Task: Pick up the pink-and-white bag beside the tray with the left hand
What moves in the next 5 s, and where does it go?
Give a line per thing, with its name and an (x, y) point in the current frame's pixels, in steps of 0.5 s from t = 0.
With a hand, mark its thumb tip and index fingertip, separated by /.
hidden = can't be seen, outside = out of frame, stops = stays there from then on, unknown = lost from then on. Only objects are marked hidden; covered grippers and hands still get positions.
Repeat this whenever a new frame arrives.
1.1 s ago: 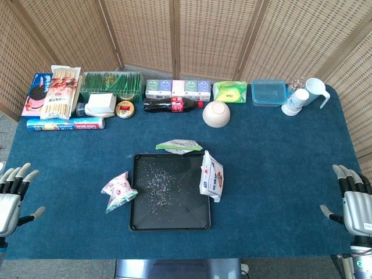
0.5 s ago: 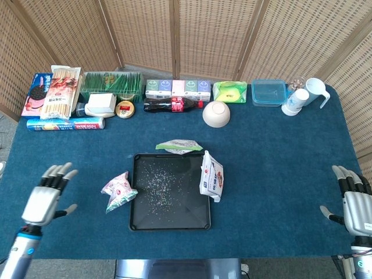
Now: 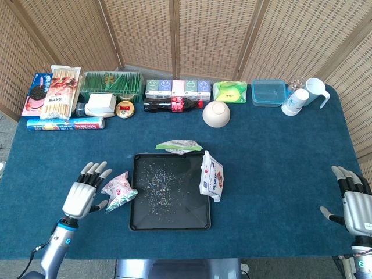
pink-and-white bag: (119, 191) (119, 191) (119, 189) (117, 184) (115, 183) (117, 181) (121, 172) (125, 166) (127, 161) (127, 159) (122, 166)
left hand: (107, 201)/(111, 170) (115, 198)/(120, 170) (117, 193)/(120, 172) (113, 187)/(116, 172) (112, 184)/(118, 171) (120, 180)/(129, 172) (126, 171)/(135, 167) (125, 162)/(135, 158) (123, 159)/(137, 156) (123, 158)/(137, 155) (123, 166)/(135, 160)

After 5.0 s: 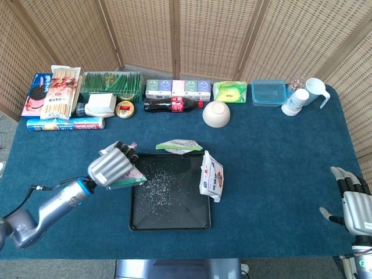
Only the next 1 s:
pink-and-white bag: (122, 166) (105, 172) (109, 180)
left hand: (123, 166)/(135, 160) (104, 173)/(108, 160) (107, 179)/(111, 166)

